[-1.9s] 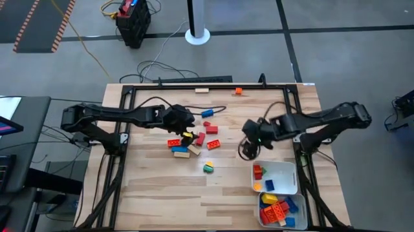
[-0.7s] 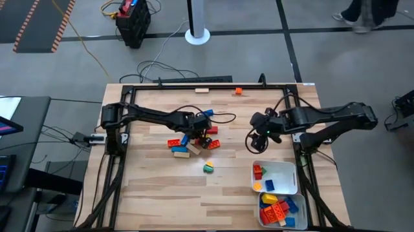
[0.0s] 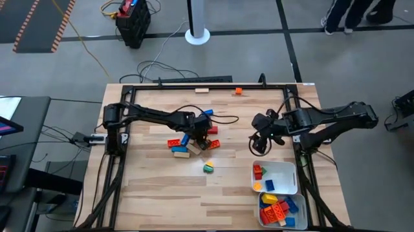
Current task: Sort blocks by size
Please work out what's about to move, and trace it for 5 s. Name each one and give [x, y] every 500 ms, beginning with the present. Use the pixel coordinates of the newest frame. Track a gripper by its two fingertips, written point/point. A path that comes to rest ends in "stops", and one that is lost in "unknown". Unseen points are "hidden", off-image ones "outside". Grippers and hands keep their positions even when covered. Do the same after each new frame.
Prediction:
red cylinder block: hidden [224, 128] [232, 126] [236, 124] [237, 122] [252, 144] [271, 171] [287, 198] [294, 218] stops
robot's left gripper: [202, 136]/[205, 139] [225, 127]/[226, 131] [234, 127]/[234, 131] [236, 125]/[236, 129] [235, 124]/[236, 128] [230, 119]/[231, 126] [208, 115]/[211, 123] [204, 113]/[207, 121] [205, 113]/[207, 122] [206, 117]/[208, 125] [203, 116]/[207, 123]
robot's right gripper: [249, 138]/[254, 128] [247, 136]/[250, 127] [232, 125]/[234, 116] [227, 126]/[229, 117] [227, 124]/[228, 119] [230, 124]/[231, 119] [255, 155]/[256, 151] [277, 198]/[281, 194] [285, 210]/[294, 204] [280, 177]/[288, 169] [248, 125]/[257, 120]

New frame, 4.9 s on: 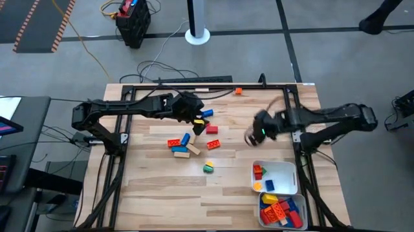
robot's left gripper: [204, 114]/[208, 121] [195, 120]/[200, 128] [177, 118]/[181, 126] [173, 117]/[176, 125] [172, 118]/[175, 126] [172, 118]/[175, 127] [168, 118]/[171, 126] [168, 117]/[171, 126] [166, 118]/[169, 127] [165, 118]/[168, 127] [158, 117]/[162, 125]
robot's right gripper: [253, 135]/[262, 129] [234, 99]/[242, 98] [229, 98]/[238, 98] [233, 91]/[243, 92] [234, 92]/[243, 93] [229, 91]/[238, 87] [232, 91]/[241, 88] [232, 95]/[241, 91] [234, 97]/[242, 92] [216, 93]/[225, 90] [224, 88]/[232, 87]

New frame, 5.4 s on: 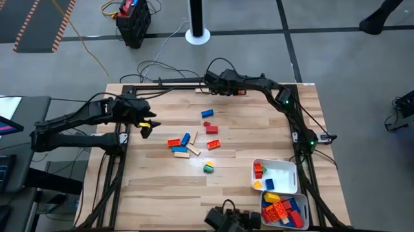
small orange brick: [241, 92] [239, 92] [240, 93] [242, 106] [245, 119] [245, 119] [245, 119] [245, 120] [246, 121] hidden hidden
robot's left gripper: [156, 116]/[160, 123] [155, 117]/[159, 125] [153, 117]/[157, 124] [152, 116]/[156, 123] [152, 116]/[156, 123] [152, 116]/[156, 123] [152, 116]/[156, 123] [153, 115]/[157, 122] [161, 112]/[166, 118] [182, 117]/[186, 122] [197, 120]/[202, 125]
robot's right gripper: [230, 90]/[235, 90] [236, 89]/[240, 89] [235, 92]/[239, 92] [226, 100]/[230, 99] [240, 114]/[245, 109] [245, 123]/[253, 114] [244, 125]/[250, 118] [245, 124]/[248, 120] [247, 130]/[250, 126] [262, 155]/[264, 149] [272, 176]/[274, 167]

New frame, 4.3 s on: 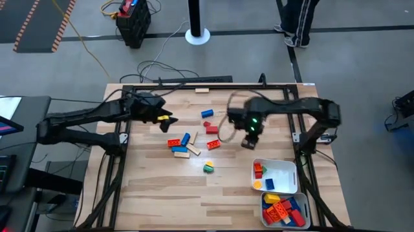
blue cylinder block: [207, 113] [207, 113] [207, 113] [207, 113] [207, 113] [207, 113] [207, 113] [208, 113] [209, 114] [214, 121] [221, 128]
robot's left gripper: [173, 114]/[178, 119] [193, 119]/[198, 124] [201, 119]/[207, 124] [202, 109]/[206, 115] [202, 109]/[206, 116] [205, 112]/[207, 117] [206, 112]/[207, 115] [206, 114]/[209, 119] [207, 114]/[208, 117] [215, 119]/[215, 122] [221, 129]/[221, 132]
robot's right gripper: [254, 143]/[256, 138] [271, 171]/[272, 165] [275, 177]/[278, 165] [259, 161]/[263, 149] [248, 155]/[253, 144] [246, 155]/[253, 145] [245, 155]/[252, 145] [244, 155]/[251, 145] [244, 155]/[251, 146] [233, 137]/[239, 127] [227, 130]/[229, 118]

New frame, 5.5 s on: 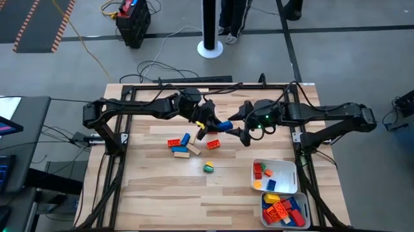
blue cylinder block: [225, 126] [226, 126] [232, 130] hidden hidden [285, 204] stops
robot's left gripper: [225, 127]/[224, 130] [226, 127]/[225, 130] [223, 121]/[223, 129] [217, 114]/[219, 121] [218, 110]/[220, 117] [215, 114]/[217, 121] [208, 122]/[210, 131] [208, 123]/[210, 132] [211, 124]/[211, 133] [212, 130]/[212, 136] [214, 126]/[215, 130]
robot's right gripper: [226, 132]/[228, 119] [226, 129]/[227, 122] [231, 132]/[233, 128] [271, 179]/[272, 175] [288, 206]/[292, 201] [282, 205]/[287, 200] [255, 150]/[258, 146] [239, 131]/[242, 126] [231, 132]/[235, 127] [226, 130]/[230, 125] [243, 139]/[246, 132]

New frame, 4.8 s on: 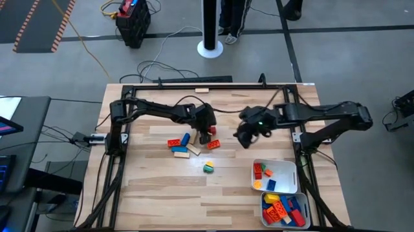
red rectangular block: [210, 130] [219, 137] [225, 141] [228, 141] [224, 139] [222, 137] [224, 135] [224, 137] [244, 155] [258, 180] [267, 202]
robot's left gripper: [212, 129]/[213, 133] [223, 131]/[223, 134] [229, 143]/[228, 145] [232, 142]/[230, 144] [228, 142]/[225, 143] [225, 139]/[222, 140] [228, 137]/[226, 138] [230, 133]/[228, 134] [227, 120]/[227, 121] [218, 114]/[220, 117] [203, 114]/[205, 121]
robot's right gripper: [233, 136]/[237, 130] [252, 147]/[252, 138] [238, 152]/[235, 138] [230, 148]/[227, 133] [224, 145]/[222, 134] [220, 144]/[220, 132] [223, 140]/[222, 130] [225, 142]/[224, 134] [244, 160]/[244, 152] [280, 200]/[282, 194] [279, 212]/[285, 206]

